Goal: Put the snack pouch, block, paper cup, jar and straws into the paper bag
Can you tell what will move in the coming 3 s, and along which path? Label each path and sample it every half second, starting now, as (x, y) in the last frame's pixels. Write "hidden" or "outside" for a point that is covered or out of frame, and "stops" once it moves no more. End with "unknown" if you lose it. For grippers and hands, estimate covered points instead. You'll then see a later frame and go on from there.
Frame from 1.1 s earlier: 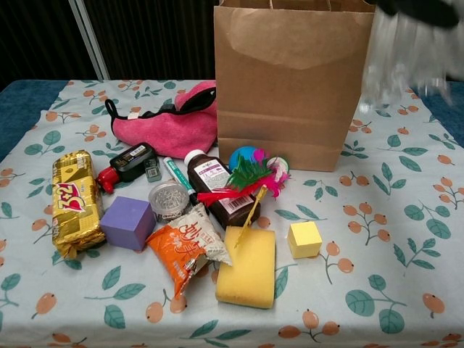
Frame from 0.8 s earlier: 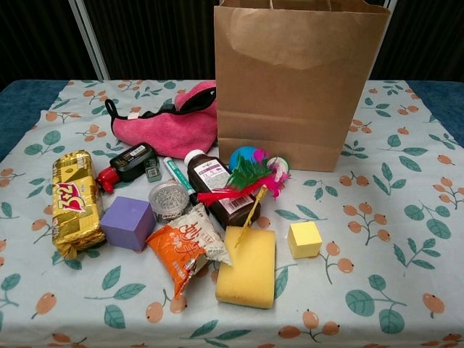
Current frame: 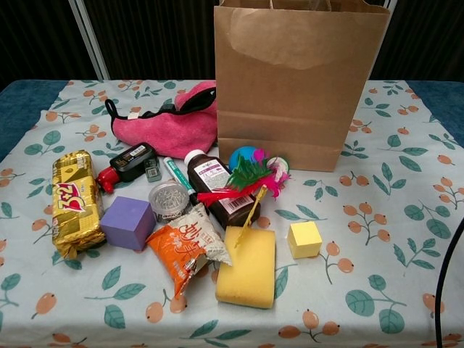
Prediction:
clear pack of white straws: (319, 1) (336, 7) (322, 17) (313, 27) (300, 44) (299, 62) (299, 62)

